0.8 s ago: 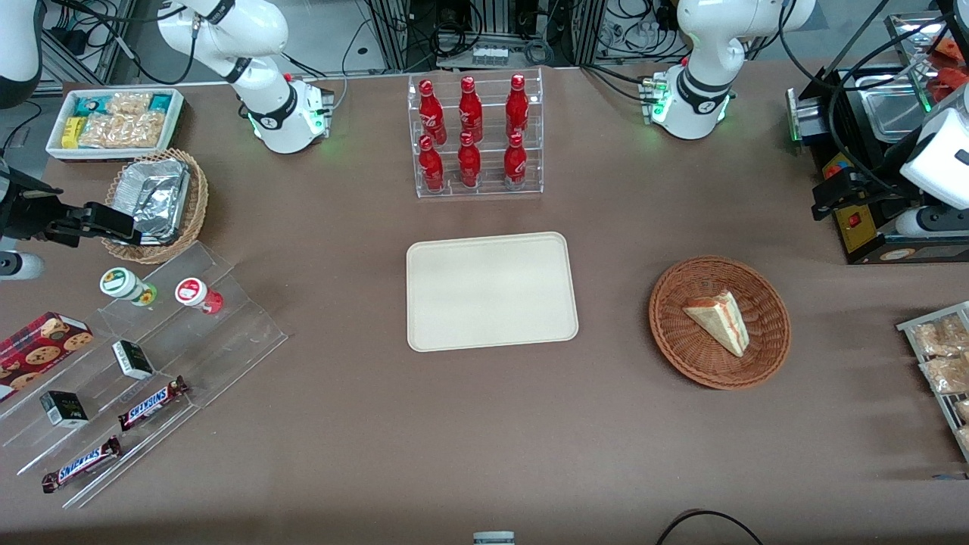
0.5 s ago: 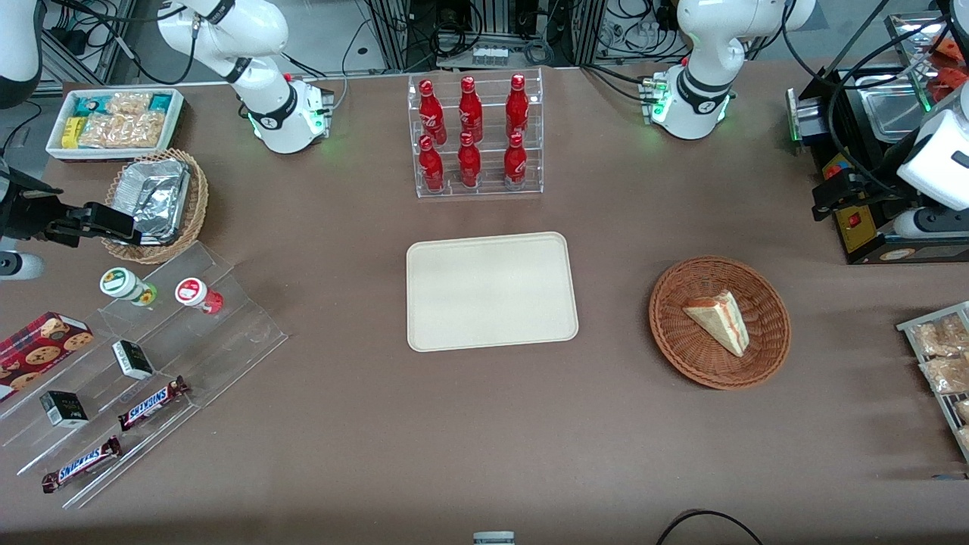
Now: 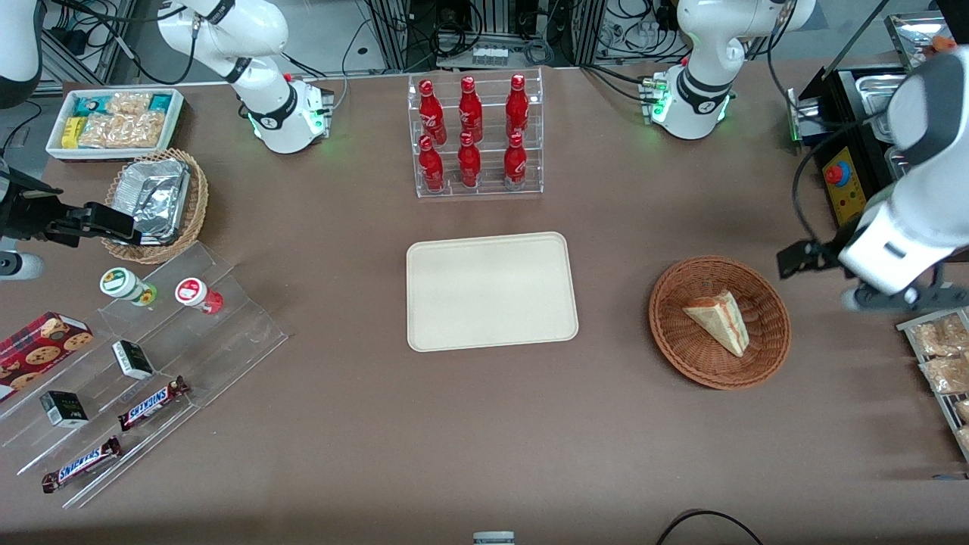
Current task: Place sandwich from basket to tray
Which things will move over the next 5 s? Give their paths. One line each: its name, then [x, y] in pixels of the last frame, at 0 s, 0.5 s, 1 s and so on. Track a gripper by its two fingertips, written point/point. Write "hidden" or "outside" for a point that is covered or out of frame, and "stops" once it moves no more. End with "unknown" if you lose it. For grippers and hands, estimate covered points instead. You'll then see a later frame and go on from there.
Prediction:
triangular sandwich: [719, 321] [719, 321] [719, 321] [719, 321] [719, 321] [719, 321] [719, 321] [731, 320] [689, 321] [600, 313] [528, 304]
gripper: [785, 272]/[845, 271] [752, 321]/[803, 318] [728, 339]/[770, 321] [715, 334]/[749, 311] [709, 325]/[740, 300] [706, 321]/[736, 297] [710, 316]/[726, 303] [727, 309]/[736, 303] [690, 304]/[698, 301] [577, 283]/[585, 281] [522, 276]/[529, 275]

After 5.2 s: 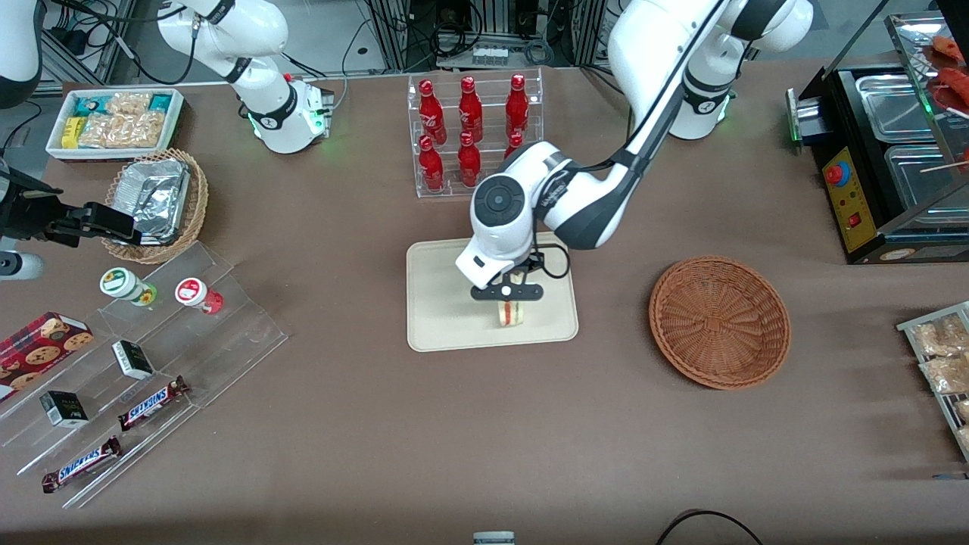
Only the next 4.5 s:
triangular sandwich: [510, 300] [497, 291] [483, 280] stops
gripper: [507, 274]/[514, 274] [493, 267]/[500, 267] [480, 262]/[487, 261] [475, 265]/[489, 265] [458, 268]/[499, 266] [499, 253]/[547, 244] [593, 238]/[647, 224] [695, 228]/[755, 218] [787, 221]/[850, 215] [810, 212]/[873, 210]

